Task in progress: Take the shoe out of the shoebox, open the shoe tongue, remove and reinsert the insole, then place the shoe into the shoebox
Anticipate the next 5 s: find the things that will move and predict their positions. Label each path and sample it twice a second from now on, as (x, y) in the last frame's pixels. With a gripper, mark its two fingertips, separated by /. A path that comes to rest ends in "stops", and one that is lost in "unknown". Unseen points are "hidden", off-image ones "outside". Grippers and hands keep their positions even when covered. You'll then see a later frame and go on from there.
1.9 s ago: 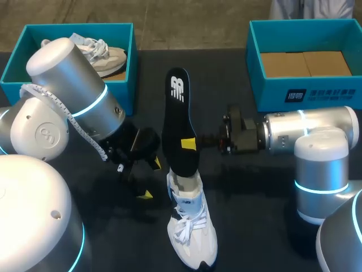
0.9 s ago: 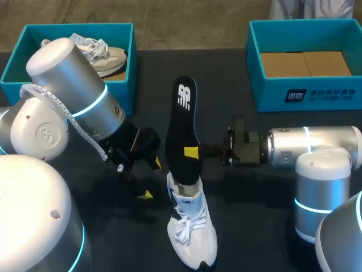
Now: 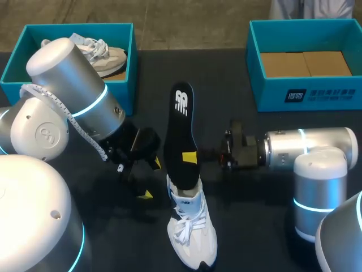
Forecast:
black insole with white logo: (182, 138) (183, 141) (183, 145) (184, 152) (184, 156) (184, 159) (183, 162) (183, 161) (183, 161) (185, 165) (187, 171)
robot's right gripper: (183, 157)/(183, 156) (184, 159)/(184, 158) (185, 165)/(185, 164) (185, 171)/(185, 171) (187, 178)/(187, 178) (188, 185)/(188, 185) (185, 185)/(185, 182) (181, 178)/(181, 176) (180, 171)/(179, 168) (180, 167)/(180, 167) (184, 177)/(184, 176)

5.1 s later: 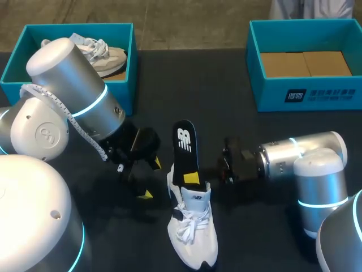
black insole with white logo: (188, 172) (187, 174) (186, 173) (185, 172) (187, 180) (189, 187) (188, 188) (187, 188) (187, 193) (189, 200) (188, 200)
robot's right gripper: (184, 179)/(184, 179) (182, 183)/(182, 181) (178, 177)/(178, 174) (175, 171)/(175, 167) (176, 172)/(176, 172) (179, 182)/(179, 182) (178, 181)/(178, 176) (177, 173)/(177, 169) (176, 174)/(176, 174) (178, 185)/(178, 184) (176, 179)/(176, 175)

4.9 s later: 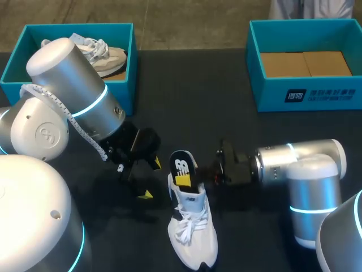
black insole with white logo: (188, 199) (189, 203) (190, 208) (190, 207) (189, 205) (190, 206) (190, 210) (191, 212) (192, 211) stops
robot's right gripper: (176, 181)/(176, 177) (175, 171)/(176, 170) (177, 179)/(177, 179) (176, 182)/(177, 179) (176, 174)/(178, 169) (182, 169)/(182, 169) (179, 180)/(179, 180) (176, 180)/(179, 176) (176, 175)/(181, 166) (181, 173)/(182, 171) (178, 182)/(179, 182)

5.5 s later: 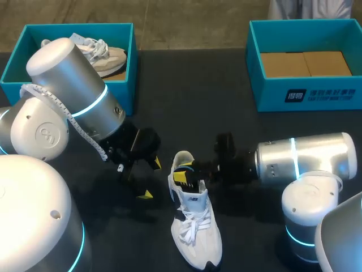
robot's left gripper: (157, 170)/(150, 196) (157, 170)/(150, 196) (157, 170)/(150, 196) (157, 170)/(150, 196) (153, 171)/(148, 196) (142, 169)/(133, 195) (128, 161)/(117, 187) (120, 149)/(107, 175) (120, 147)/(106, 173) (111, 136)/(96, 161) (105, 126)/(89, 151)
robot's right gripper: (174, 177)/(179, 171) (173, 173)/(181, 161) (187, 164)/(195, 154) (204, 160)/(204, 160) (206, 159)/(206, 159) (203, 159)/(205, 156) (197, 161)/(199, 159) (192, 164)/(192, 164) (189, 165)/(189, 165) (188, 170)/(188, 170) (180, 171)/(180, 171)

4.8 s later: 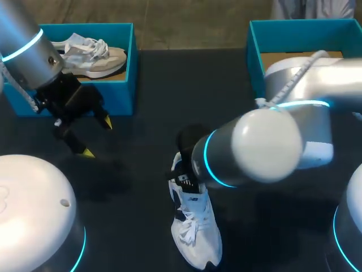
robot's right gripper: (184, 172)/(184, 172) (181, 167)/(181, 167) (184, 169)/(184, 169) (183, 168)/(183, 168) (181, 171)/(181, 171) (180, 169)/(180, 169) (180, 166)/(180, 166) (181, 168)/(181, 168) (182, 172)/(182, 172) (180, 168)/(180, 168) (180, 164)/(180, 164)

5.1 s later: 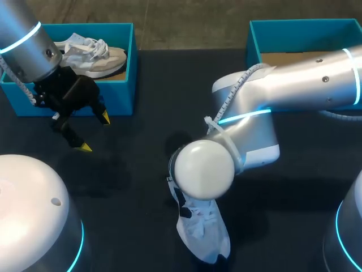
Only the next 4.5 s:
robot's right gripper: (181, 165)/(181, 165) (186, 175)/(186, 175) (187, 180)/(187, 180) (185, 179)/(185, 179) (184, 171)/(184, 171) (185, 175)/(185, 175) (181, 167)/(181, 167) (181, 170)/(181, 170) (186, 174)/(186, 174) (191, 183)/(191, 183)

